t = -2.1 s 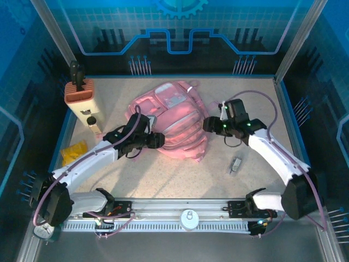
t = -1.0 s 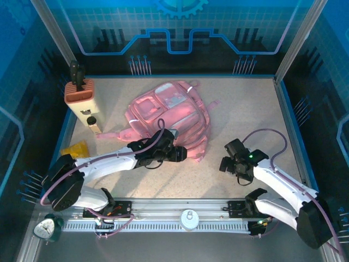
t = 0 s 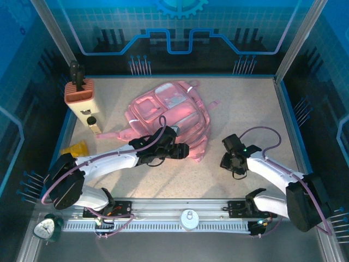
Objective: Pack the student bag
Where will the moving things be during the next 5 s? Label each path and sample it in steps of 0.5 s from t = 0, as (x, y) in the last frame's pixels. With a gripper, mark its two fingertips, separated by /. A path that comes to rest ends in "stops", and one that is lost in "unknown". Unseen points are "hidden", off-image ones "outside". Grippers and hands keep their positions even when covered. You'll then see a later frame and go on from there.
pink backpack: (170, 120) (170, 120) (170, 120) (170, 120) (170, 120) (180, 124) stops
robot's left gripper: (175, 149)/(187, 150) (169, 138)/(182, 141) (166, 128)/(178, 137) (170, 123)/(178, 130) (177, 119)/(178, 120) (189, 120)/(190, 120) (188, 119)/(189, 119) (189, 119)/(189, 119) (184, 125)/(193, 123) (161, 137)/(170, 131) (170, 135)/(173, 133)
robot's right gripper: (225, 164)/(234, 168) (223, 160)/(231, 163) (218, 151)/(225, 152) (216, 151)/(223, 152) (208, 138)/(214, 139) (199, 127)/(205, 128) (194, 124)/(202, 127) (189, 124)/(192, 126) (200, 128)/(208, 130) (196, 147)/(205, 146) (182, 149)/(191, 149)

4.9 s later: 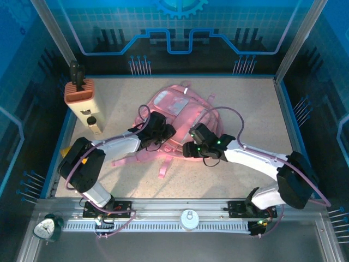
pink backpack: (181, 123) (182, 122) (182, 122) (183, 122) (185, 122) (185, 120) (184, 120) (184, 120) (181, 118) (176, 111) (173, 108)
robot's left gripper: (169, 135)/(173, 132) (172, 134)/(173, 134) (173, 134)/(173, 134) (172, 134)/(172, 134) (171, 132)/(171, 132) (170, 127)/(170, 127) (160, 132)/(167, 126) (176, 138)/(178, 136) (167, 132)/(167, 132) (160, 117)/(161, 116) (153, 131)/(160, 125)
robot's right gripper: (186, 151)/(195, 150) (176, 147)/(184, 148) (178, 147)/(183, 148) (184, 148)/(184, 148) (200, 145)/(201, 145) (195, 147)/(195, 147) (186, 147)/(187, 147) (187, 148)/(188, 148) (201, 139)/(201, 139) (190, 153)/(191, 153) (189, 150)/(189, 150)

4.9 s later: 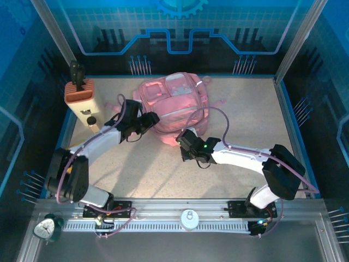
pink backpack: (173, 108) (173, 108) (173, 109) (173, 108) (171, 111) (170, 114) stops
robot's left gripper: (151, 125)/(158, 120) (165, 140)/(172, 132) (172, 128)/(178, 118) (173, 125)/(177, 118) (169, 119)/(169, 118) (163, 120)/(163, 119) (163, 120)/(163, 120) (162, 119)/(162, 119) (156, 121)/(156, 121) (148, 120)/(148, 120) (143, 120)/(149, 116)
robot's right gripper: (188, 149)/(188, 149) (191, 152)/(191, 152) (206, 132)/(206, 132) (208, 127)/(209, 127) (193, 125)/(201, 123) (177, 130)/(187, 126) (176, 128)/(183, 125) (181, 126)/(181, 126) (185, 130)/(186, 130) (185, 131)/(185, 131) (186, 126)/(195, 124)

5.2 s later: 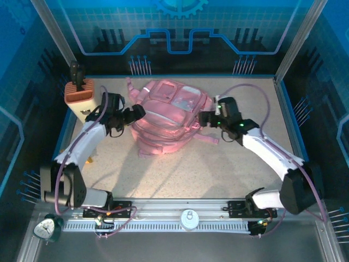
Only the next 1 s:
robot's left gripper: (127, 122)/(142, 113) (106, 135)/(124, 131) (112, 123)/(131, 122)
robot's right gripper: (202, 116)/(221, 115) (238, 131)/(256, 133) (225, 124)/(243, 122)

